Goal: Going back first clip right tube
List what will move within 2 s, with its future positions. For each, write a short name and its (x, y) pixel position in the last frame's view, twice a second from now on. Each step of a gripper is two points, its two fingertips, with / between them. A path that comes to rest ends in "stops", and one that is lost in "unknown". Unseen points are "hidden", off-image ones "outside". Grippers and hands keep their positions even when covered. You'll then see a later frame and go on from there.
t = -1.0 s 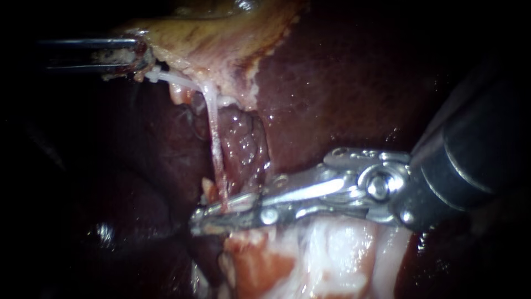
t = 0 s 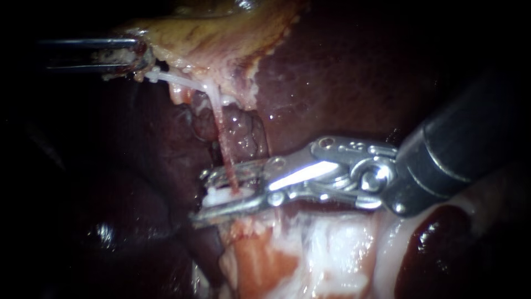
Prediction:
white surgical clip: (230, 196) (233, 197) (236, 197) (240, 199) (251, 207)
yellow gallbladder: (220, 40) (221, 40) (222, 41) (227, 43) (247, 48)
left gripper: (143, 43)/(141, 66) (144, 45)/(143, 67) (146, 46)/(144, 69) (153, 50)/(151, 72) (183, 62)/(179, 85)
right gripper: (202, 177)/(190, 219) (240, 166)/(232, 212) (279, 154)/(274, 206) (311, 145)/(309, 200) (314, 145)/(312, 202)

